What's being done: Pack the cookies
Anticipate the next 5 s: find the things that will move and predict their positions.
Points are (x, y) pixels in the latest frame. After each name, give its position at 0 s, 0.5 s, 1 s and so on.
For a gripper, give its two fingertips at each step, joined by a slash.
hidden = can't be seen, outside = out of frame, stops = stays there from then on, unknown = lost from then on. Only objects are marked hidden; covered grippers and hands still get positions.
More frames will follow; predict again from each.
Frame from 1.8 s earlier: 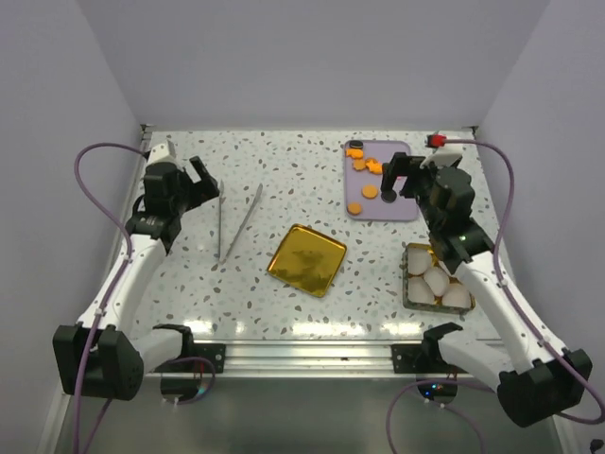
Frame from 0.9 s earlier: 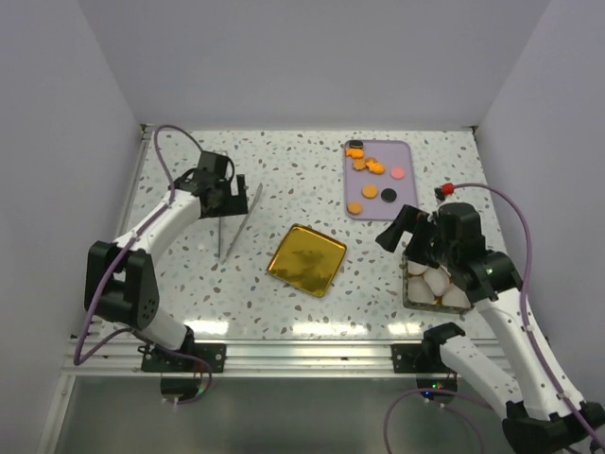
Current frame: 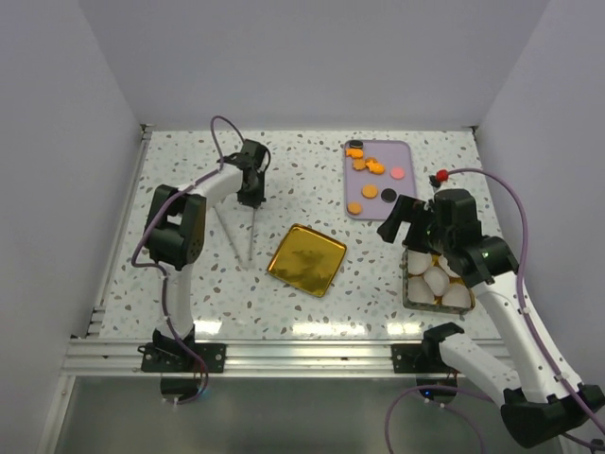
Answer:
metal tongs: (240, 229) (258, 188) (280, 163) (293, 154) (297, 152) (296, 153) (294, 152) (293, 149) (292, 151) (335, 173) (374, 193)
robot's left gripper: (256, 206)/(256, 206) (274, 172)/(274, 172) (285, 119)/(285, 119) (292, 114)/(292, 114) (299, 109)/(299, 109) (294, 115)/(294, 115) (291, 119)/(291, 119) (281, 114)/(278, 112) (269, 125)/(264, 112) (260, 160)/(270, 146) (259, 176)/(271, 164)
robot's right gripper: (380, 229)/(411, 237) (364, 221)/(393, 225) (336, 191)/(346, 192) (316, 189)/(323, 191) (294, 184)/(300, 187) (287, 180)/(290, 185) (286, 186)/(288, 192) (278, 174)/(280, 176) (279, 167)/(282, 170) (343, 197)/(353, 202) (362, 209)/(377, 212)

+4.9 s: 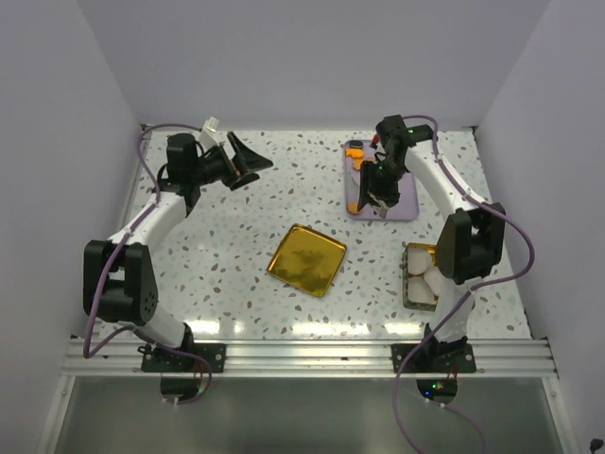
metal tongs: (373, 193) (377, 196) (378, 199) (377, 201) (377, 202) (384, 188) (410, 193) (425, 231) (420, 269) (418, 265) (415, 238)
round orange cookie: hidden hidden hidden hidden hidden (381, 160) (403, 171) (422, 205) (423, 243) hidden (415, 265)
robot's left gripper: (259, 175)/(271, 162) (259, 181)/(272, 169) (259, 183)/(272, 171) (259, 183)/(272, 171) (260, 183)/(272, 171) (259, 181)/(272, 170) (259, 181)/(271, 170) (257, 184)/(271, 173) stops
robot's right gripper: (360, 209)/(375, 212) (371, 212)/(388, 213) (370, 214)/(387, 216) (370, 216)/(386, 217) (371, 219)/(383, 220) (373, 202)/(384, 203) (400, 192)/(412, 195) (415, 249)/(428, 254) (408, 283)/(419, 289) (405, 286)/(424, 296) (408, 256)/(427, 266)

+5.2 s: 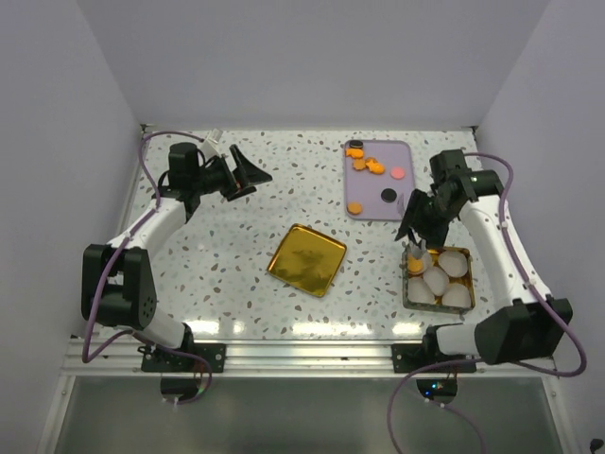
metal tongs: (413, 224) (403, 213) (394, 204) (392, 207) (392, 209) (400, 199) (430, 221) (446, 251) (448, 268) stops
robot's right gripper: (398, 238)/(416, 247) (385, 216)/(403, 223) (382, 219)/(399, 225) (381, 222)/(397, 227) (383, 223)/(395, 226) (391, 213)/(402, 217) (420, 231)/(432, 237) (430, 261)/(441, 269) (434, 277)/(444, 286) (430, 280)/(440, 289) (429, 278)/(442, 291)

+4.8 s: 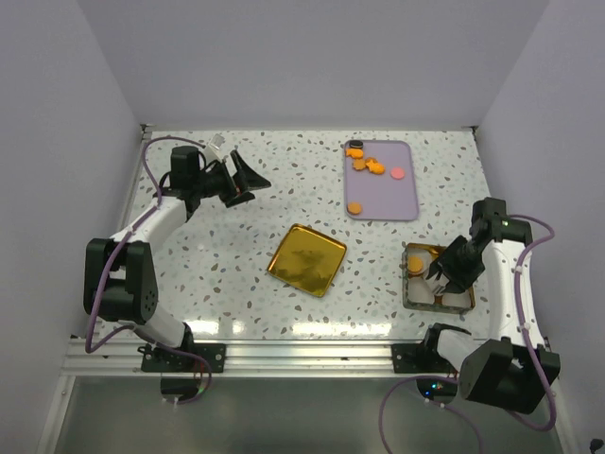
metal tongs: (448, 271) (448, 270) (445, 235) (407, 205) (376, 198) (366, 208) (361, 220) (362, 219) (365, 205) (365, 209) (364, 216)
robot's left gripper: (254, 195)/(269, 183) (254, 195)/(269, 183) (254, 195)/(269, 183) (252, 194)/(267, 181) (247, 192)/(263, 180) (241, 192)/(257, 179) stops
robot's right gripper: (429, 278)/(441, 290) (429, 277)/(441, 289) (430, 248)/(440, 258) (383, 216)/(396, 224) (356, 216)/(370, 223) (346, 219)/(361, 225) (348, 232)/(363, 238) (351, 234)/(365, 240) (350, 224)/(364, 230) (352, 220)/(366, 226) (354, 232)/(368, 238)

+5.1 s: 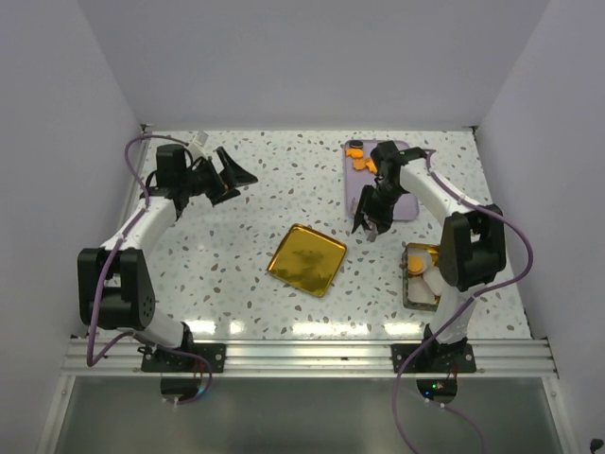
metal tongs: (364, 218) (381, 213) (407, 233) (426, 273) (431, 283) (431, 286) (434, 248) (408, 197) (400, 186) stops
round orange cookie: (357, 207) (374, 201) (403, 214) (426, 252) hidden hidden (437, 274) stops
robot's left gripper: (240, 191)/(256, 179) (240, 193)/(256, 180) (251, 195)/(267, 183) (270, 201)/(286, 191) (270, 200)/(287, 190) (270, 200)/(286, 190) (267, 199)/(283, 189) (261, 195)/(277, 183) (241, 186)/(258, 174) stops
robot's right gripper: (354, 232)/(367, 238) (358, 230)/(369, 235) (405, 241)/(415, 247) (410, 287)/(421, 294) (416, 290)/(425, 299) (411, 290)/(426, 306) (415, 255)/(428, 269) (389, 208)/(402, 218) (378, 203)/(391, 211) (385, 198)/(397, 206) (382, 193)/(394, 201)

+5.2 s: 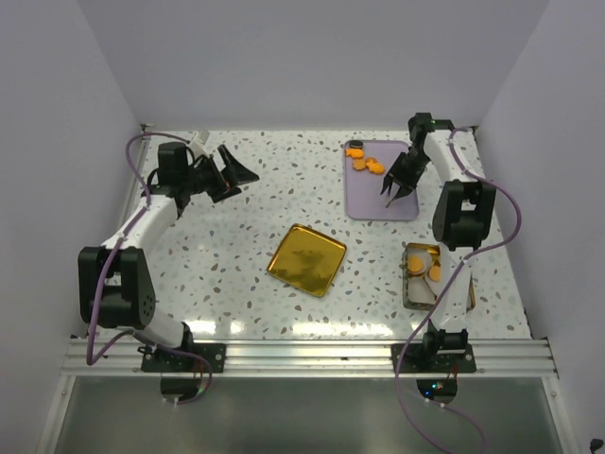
metal tongs: (397, 184) (399, 187) (407, 192) (416, 231) (417, 244) (422, 238) (418, 272) (421, 279) (417, 270) (401, 276) (395, 291)
round pink cookie: hidden hidden hidden (420, 200) (423, 209) (437, 199) hidden (385, 287) (388, 291) (388, 291) hidden
robot's left gripper: (241, 189)/(257, 177) (241, 190)/(257, 177) (240, 181)/(257, 170) (252, 184)/(267, 174) (267, 192)/(282, 182) (266, 196)/(281, 186) (265, 200)/(280, 191) (260, 201)/(275, 191) (259, 204)/(274, 194) (259, 206)/(274, 196) (257, 209)/(272, 199)
robot's right gripper: (384, 195)/(392, 200) (383, 199)/(391, 205) (393, 203)/(402, 210) (401, 246)/(411, 254) (396, 270)/(403, 279) (399, 250)/(406, 260) (395, 272)/(399, 284) (390, 278)/(393, 296) (387, 267)/(393, 284) (372, 279)/(384, 296) (375, 302)/(390, 318)

